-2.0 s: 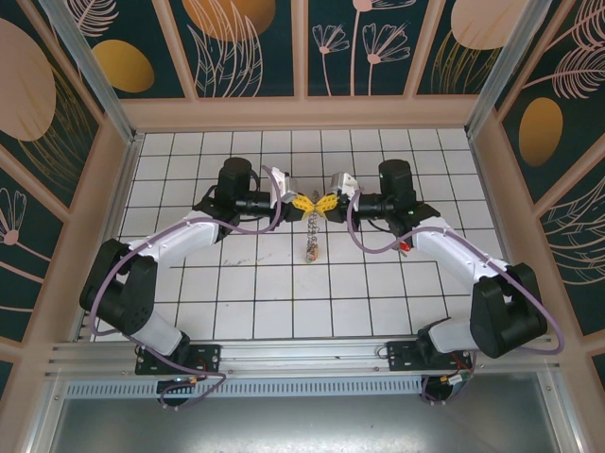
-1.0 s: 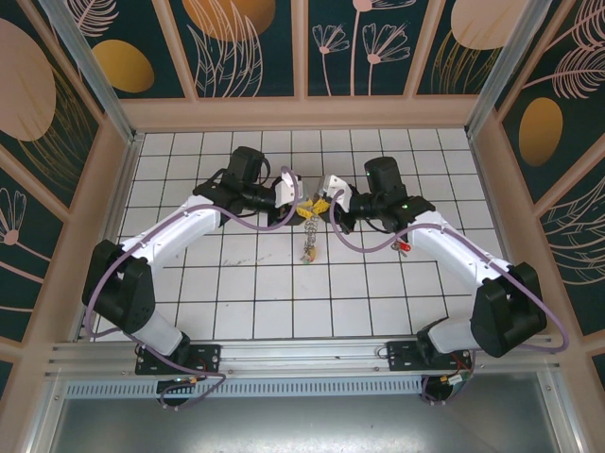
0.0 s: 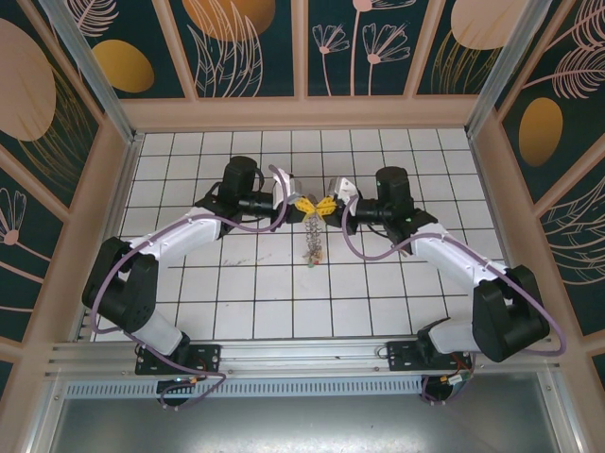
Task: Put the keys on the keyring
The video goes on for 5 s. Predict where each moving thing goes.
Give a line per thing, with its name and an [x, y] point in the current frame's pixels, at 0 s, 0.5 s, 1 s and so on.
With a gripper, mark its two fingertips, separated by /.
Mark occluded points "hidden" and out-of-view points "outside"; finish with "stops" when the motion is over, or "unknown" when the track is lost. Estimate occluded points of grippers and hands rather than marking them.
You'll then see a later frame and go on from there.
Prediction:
robot's left gripper: [314, 210]/[314, 211] [316, 206]/[316, 206] [314, 200]/[314, 211] [312, 207]/[312, 210] [313, 211]/[313, 211] [314, 204]/[314, 204] [313, 198]/[313, 199] [315, 200]/[315, 200] [314, 200]/[314, 200] [316, 197]/[316, 197] [315, 205]/[315, 205]
robot's right gripper: [317, 212]/[318, 208] [319, 209]/[319, 209] [320, 206]/[320, 206] [316, 210]/[316, 210] [317, 213]/[318, 211] [316, 208]/[317, 205] [314, 205]/[317, 197] [324, 207]/[326, 201] [322, 202]/[324, 197] [316, 199]/[316, 197] [329, 205]/[333, 197]

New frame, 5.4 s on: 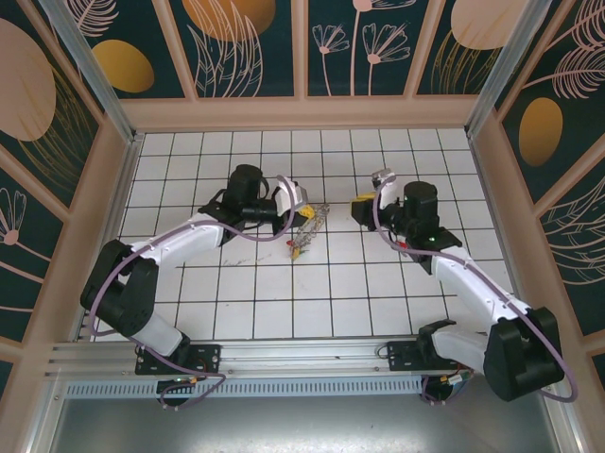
metal keyring disc with keys: [308, 229] [316, 249] [323, 264] [327, 264] [327, 264] [327, 264] [327, 258] [329, 235] [326, 215] [321, 217] [319, 214]
key with pale yellow tag: [321, 212] [336, 247] [347, 275] [350, 281] [350, 281] [349, 282] [346, 279] [344, 265] [342, 251] [337, 252] [333, 250]
robot's left gripper: [313, 214]/[313, 214] [339, 251]/[339, 251] [347, 266]/[346, 272] [309, 228]/[315, 241] [289, 237]/[300, 243] [299, 257]/[306, 259] [302, 254]/[309, 256] [273, 205]/[294, 209] [274, 189]/[296, 197] [287, 191]/[304, 204] [272, 186]/[291, 199]
robot's right gripper: [351, 202]/[358, 198] [361, 215]/[371, 218] [359, 235]/[368, 240] [353, 247]/[362, 251] [346, 253]/[355, 257] [338, 253]/[345, 256] [337, 254]/[338, 255] [342, 223]/[343, 223] [342, 208]/[343, 207] [336, 209]/[337, 208] [333, 210]/[334, 209]

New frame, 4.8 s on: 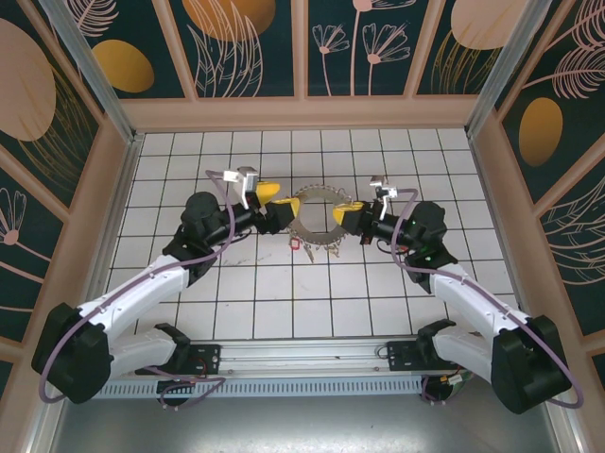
metal keyring disc with keys: [320, 216] [318, 211] [322, 192] [323, 188] [321, 184] [319, 181] [316, 182] [316, 178] [321, 169] [329, 180] [336, 179]
key with pale yellow tag: [335, 251] [332, 247] [329, 232] [327, 226] [323, 224] [320, 223] [319, 224] [320, 223] [319, 218] [324, 224] [322, 212]
robot's left gripper: [280, 187]/[297, 201] [275, 191]/[292, 201] [283, 201]/[296, 200] [296, 200]/[302, 195] [299, 198]/[303, 193] [298, 192]/[302, 188] [299, 184]/[301, 183] [297, 179]/[298, 179] [302, 169]/[303, 170] [310, 175]/[311, 177] [316, 174]/[317, 175]
robot's right gripper: [334, 210]/[335, 208] [332, 205]/[333, 204] [338, 187]/[339, 188] [339, 184]/[340, 184] [334, 181]/[334, 182] [333, 179]/[333, 179] [332, 179]/[332, 179] [341, 183]/[345, 184] [365, 196]/[371, 195] [350, 217]/[359, 209] [347, 223]/[351, 219]

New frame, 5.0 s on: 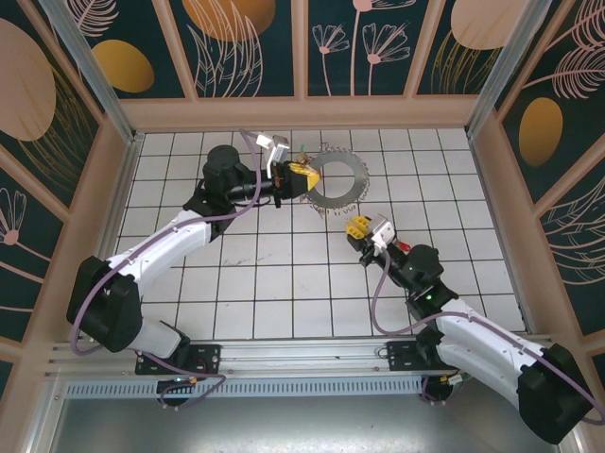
robot's right gripper: [347, 223]/[351, 219] [340, 222]/[343, 218] [337, 217]/[341, 213] [338, 216]/[343, 211] [340, 217]/[346, 211] [344, 215]/[350, 210] [340, 219]/[344, 215] [353, 216]/[358, 212] [350, 218]/[355, 214] [356, 214]/[362, 210] [357, 208]/[362, 205]

